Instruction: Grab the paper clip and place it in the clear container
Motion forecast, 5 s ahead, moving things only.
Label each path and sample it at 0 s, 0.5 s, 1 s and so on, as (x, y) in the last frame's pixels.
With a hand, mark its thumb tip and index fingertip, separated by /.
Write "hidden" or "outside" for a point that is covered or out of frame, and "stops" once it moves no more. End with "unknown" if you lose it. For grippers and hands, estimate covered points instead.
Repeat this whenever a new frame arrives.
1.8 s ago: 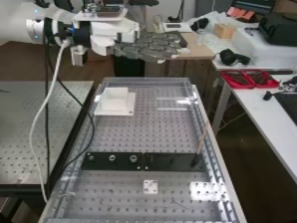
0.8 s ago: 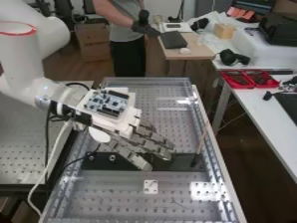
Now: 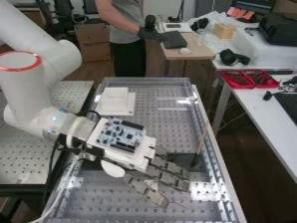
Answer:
five-fingered robot hand: (167, 152)/(189, 175) (169, 156)/(192, 178) (171, 160)/(195, 181) (172, 163)/(196, 183) (173, 165)/(197, 184) (173, 167)/(197, 185) (177, 173)/(197, 184) (179, 175)/(197, 184) (181, 177)/(197, 185) (183, 179)/(197, 186) (185, 182)/(197, 187)
human hand in black glove on the right: (159, 34)/(168, 38) (160, 36)/(168, 41) (161, 38)/(169, 43) (161, 39)/(169, 44) (161, 40)/(168, 45) (162, 41)/(170, 46) (162, 41)/(171, 46) (163, 42)/(172, 47) (164, 43)/(172, 48) stops

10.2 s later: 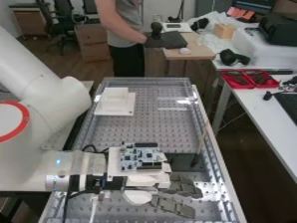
five-fingered robot hand: (187, 181)/(194, 185) (188, 150)/(196, 153) (182, 100)/(189, 103) (177, 71)/(185, 74) (181, 67)/(188, 70) (183, 76)/(191, 80) (183, 79)/(192, 85) (182, 74)/(193, 81) (174, 55)/(188, 64) (173, 53)/(188, 63) (172, 51)/(188, 61)
human hand in black glove on the right: (165, 42)/(173, 46) (163, 22)/(171, 25) (158, 14)/(164, 17) (158, 10)/(165, 13) (164, 15)/(171, 18) (164, 21)/(171, 24) (163, 21)/(170, 24) (161, 8)/(168, 11) (157, 4)/(165, 6) (157, 2)/(165, 4) (157, 2)/(165, 3)
bare human hand on the left: outside outside outside outside outside outside (152, 34)/(157, 35) (160, 31)/(165, 30) (166, 40)/(174, 41) stops

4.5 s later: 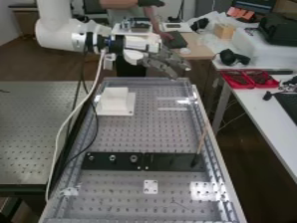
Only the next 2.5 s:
five-fingered robot hand: (173, 53)/(188, 63) (172, 51)/(188, 61) (172, 49)/(189, 60) (171, 48)/(188, 58) (168, 47)/(185, 57) (165, 46)/(182, 56)

